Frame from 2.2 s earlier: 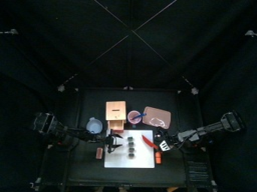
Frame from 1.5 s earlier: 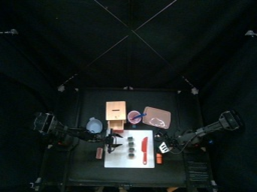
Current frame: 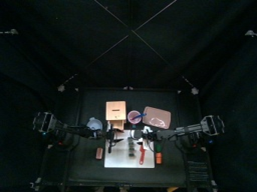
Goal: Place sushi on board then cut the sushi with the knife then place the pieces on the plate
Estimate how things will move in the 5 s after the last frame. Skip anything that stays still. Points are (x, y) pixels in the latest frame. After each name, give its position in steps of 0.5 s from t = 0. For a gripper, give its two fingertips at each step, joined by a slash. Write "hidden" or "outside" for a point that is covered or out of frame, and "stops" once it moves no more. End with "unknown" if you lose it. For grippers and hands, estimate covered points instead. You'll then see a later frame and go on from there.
sushi roll piece: (130, 139) (130, 139) (130, 139) hidden hidden hidden (152, 114) (149, 114) stops
left gripper: (124, 132)/(124, 139) (119, 130)/(119, 136) (115, 128)/(115, 135) (115, 128)/(115, 134) (114, 127)/(114, 134) (114, 126)/(114, 133) stops
right gripper: (137, 134)/(136, 143) (131, 135)/(131, 142) (129, 136)/(129, 141) (133, 134)/(133, 138) (141, 128)/(141, 132) (151, 118)/(150, 122) (153, 112)/(150, 115) (150, 112)/(147, 115) (151, 117)/(148, 125) (140, 130)/(139, 138) (134, 136)/(134, 144)

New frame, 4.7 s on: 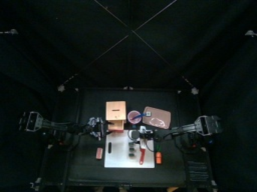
sushi roll piece: (131, 144) (131, 144) (132, 143) (132, 143) hidden hidden (154, 117) stops
right gripper: (135, 134)/(135, 143) (134, 137)/(134, 144) (133, 139)/(133, 145) (136, 137)/(136, 141) (151, 121)/(150, 125) (153, 118)/(151, 122) (155, 116)/(152, 119) (155, 116)/(151, 122) (148, 128)/(147, 137) (133, 142)/(134, 150) (130, 147)/(131, 153)

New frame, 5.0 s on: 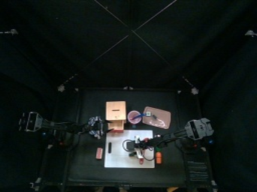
sushi roll piece: (131, 150) (131, 150) (146, 135) (157, 123) (160, 119) stops
right gripper: (130, 147)/(131, 153) (131, 148)/(131, 152) (145, 133)/(146, 137) (157, 121)/(155, 124) (161, 116)/(158, 120) (161, 117)/(158, 121) (159, 118)/(155, 123) (147, 132)/(146, 138) (135, 145)/(136, 152) (131, 151)/(133, 158) (131, 153)/(132, 158)

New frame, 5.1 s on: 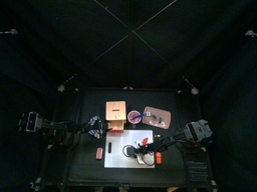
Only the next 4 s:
sushi roll piece: (131, 156) (144, 139) (159, 125) (166, 118) stops
right gripper: (131, 154)/(132, 158) (144, 137)/(144, 142) (159, 123)/(158, 126) (167, 116)/(165, 120) (167, 116)/(164, 120) (166, 116)/(164, 120) (165, 115)/(160, 121) (155, 124)/(152, 131) (142, 135)/(144, 143)

